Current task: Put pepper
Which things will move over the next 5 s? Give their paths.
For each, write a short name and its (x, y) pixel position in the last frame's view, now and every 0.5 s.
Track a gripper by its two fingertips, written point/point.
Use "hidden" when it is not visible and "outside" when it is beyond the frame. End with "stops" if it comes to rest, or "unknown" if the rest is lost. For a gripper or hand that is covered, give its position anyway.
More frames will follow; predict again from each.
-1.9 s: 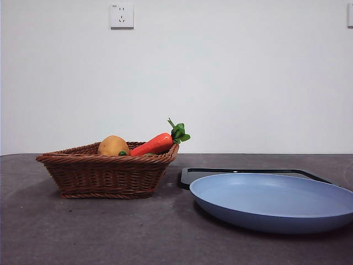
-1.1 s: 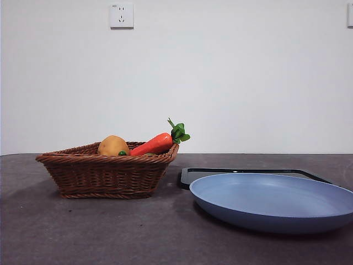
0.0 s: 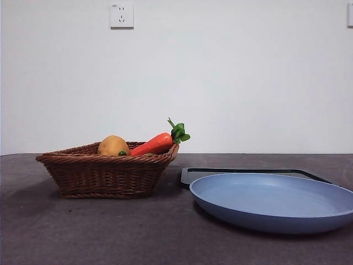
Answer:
blue plate: (274, 203) (274, 203) (274, 203) (274, 203) (272, 203) (278, 135) (283, 82) (285, 71) stops
green pepper: (137, 161) (137, 161) (137, 161) (137, 161) (137, 161) (137, 161) (137, 161) (137, 161) (137, 161) (129, 162) (124, 148)
left gripper: outside outside outside outside outside (27, 38)/(56, 10) (94, 93)/(123, 82) (127, 147)/(155, 144) (126, 165)/(155, 163) (125, 168)/(142, 167) (126, 155)/(141, 155)
right gripper: outside outside (322, 163)/(352, 174) (322, 187)/(349, 194) (330, 200)/(339, 203) (339, 126)/(348, 131) (349, 74)/(352, 79) (351, 64)/(352, 69) stops

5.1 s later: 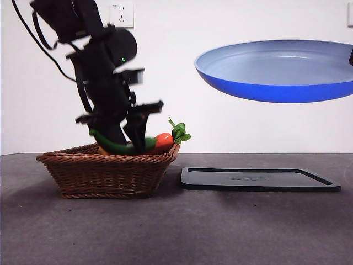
blue plate: (285, 71) (259, 102) (249, 115) (252, 118) (260, 126) (261, 137) (254, 161) (253, 171) stops
green pepper: (123, 145) (171, 70) (214, 80) (228, 108) (245, 117) (258, 129) (253, 157) (252, 166) stops
left gripper: (126, 151)/(141, 152) (185, 82)/(201, 72) (225, 88)/(245, 84) (236, 109)/(260, 109) (225, 67)/(251, 57) outside outside outside outside outside outside
right gripper: (350, 63)/(352, 68) (318, 101)/(325, 105) (307, 116)/(315, 120) (313, 117)/(321, 121) (322, 121)/(331, 126) (316, 131)/(321, 136) (300, 159)/(307, 163) (305, 130)/(319, 136) (323, 44)/(347, 56) outside outside

